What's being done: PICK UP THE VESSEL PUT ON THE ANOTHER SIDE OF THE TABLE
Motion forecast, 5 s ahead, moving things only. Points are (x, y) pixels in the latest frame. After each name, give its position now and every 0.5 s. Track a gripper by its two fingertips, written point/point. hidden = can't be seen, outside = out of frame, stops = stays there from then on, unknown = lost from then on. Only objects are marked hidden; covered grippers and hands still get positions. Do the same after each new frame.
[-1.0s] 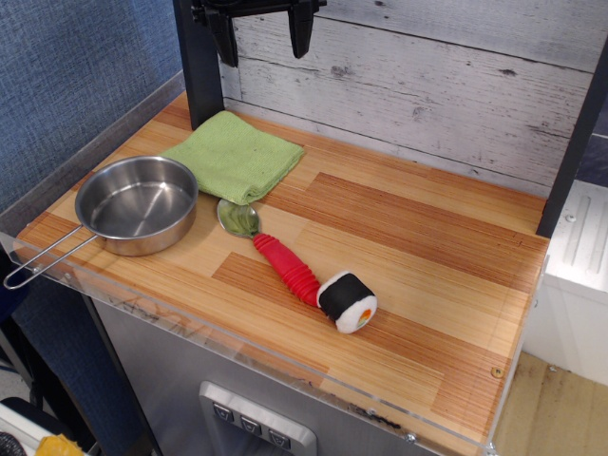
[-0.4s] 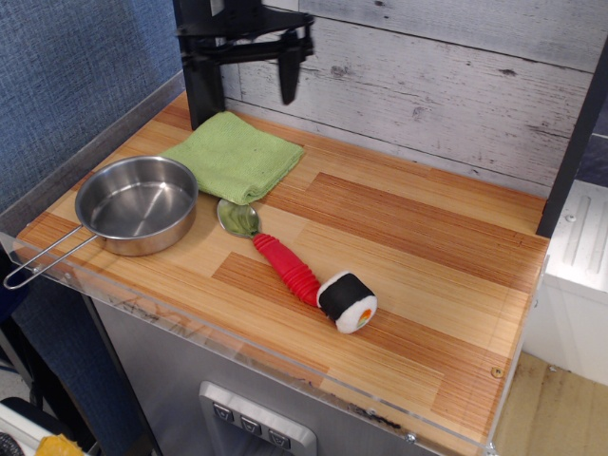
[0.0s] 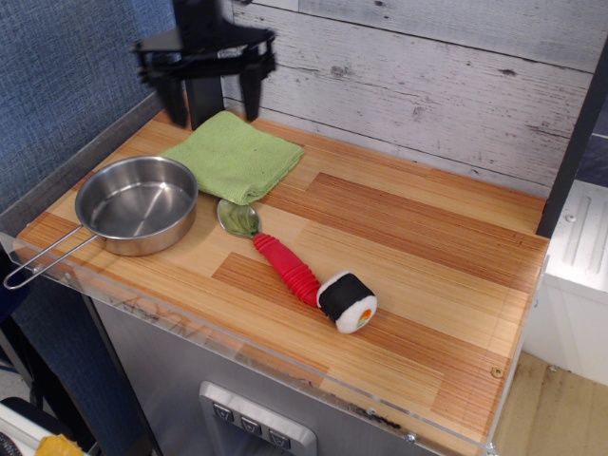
steel pan with wire handle: (135, 206) (135, 206) (134, 206) (128, 207) (113, 208) (92, 210) (91, 177) (165, 133) (258, 126) (327, 148) (371, 180)
black robot gripper: (181, 127)/(252, 121) (154, 168)/(221, 170) (134, 206)/(198, 217) (132, 235)/(186, 250) (153, 234)/(174, 243) (140, 221)/(157, 228) (144, 180)/(161, 187) (220, 139)/(237, 145) (312, 136)/(328, 142) (377, 161)/(394, 166) (419, 196)/(436, 201)

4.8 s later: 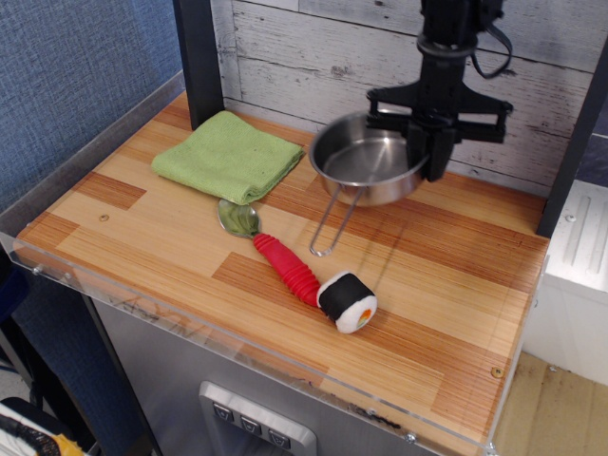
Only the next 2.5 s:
steel pan with wire handle: (368, 161) (376, 200) (377, 208) (375, 207) (371, 205) (367, 203)
toy sushi roll: (347, 302) (347, 303) (346, 305) (357, 309) (360, 311) (363, 312)
black robot gripper: (416, 176)/(433, 181) (421, 219)/(439, 225) (420, 237)/(440, 244) (393, 222)/(448, 232) (368, 165)/(435, 168) (342, 108)/(421, 103)

